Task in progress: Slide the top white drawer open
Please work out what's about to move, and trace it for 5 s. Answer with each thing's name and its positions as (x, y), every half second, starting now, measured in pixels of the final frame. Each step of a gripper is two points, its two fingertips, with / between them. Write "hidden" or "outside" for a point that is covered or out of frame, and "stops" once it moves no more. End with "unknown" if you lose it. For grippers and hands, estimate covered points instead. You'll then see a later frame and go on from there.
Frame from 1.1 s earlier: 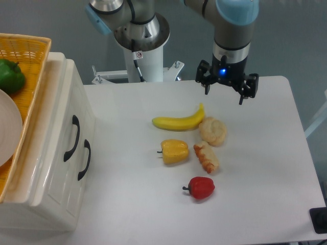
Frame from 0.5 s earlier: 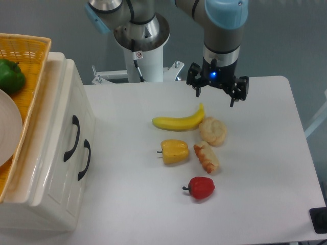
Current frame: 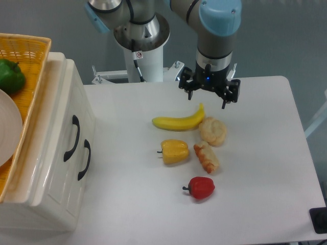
gripper: (222, 106)/(191, 98) (203, 112)/(171, 109) (188, 120)/(156, 120) (164, 132)/(132, 132) (141, 142)/(108, 141) (126, 144)/(93, 141) (121, 145)/(88, 139) (114, 143)/(80, 139) (110, 142)/(76, 140) stops

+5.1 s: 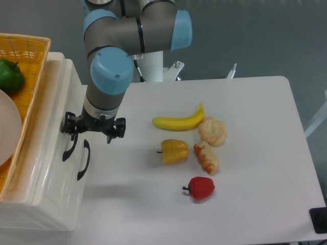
white drawer with black handle: (36, 135) (36, 135) (36, 135) (37, 135) (41, 136) (48, 136) (58, 137) (67, 137) (73, 138) stops
gripper: (107, 141)/(74, 138) (107, 141)/(73, 138) (108, 140)/(74, 138) (108, 141)/(75, 139) (112, 141)/(80, 140) (119, 141)/(86, 140) (131, 141)/(98, 141) (140, 141)/(108, 141) (151, 141)/(119, 140) (161, 140)/(129, 139) (172, 139)/(141, 136)

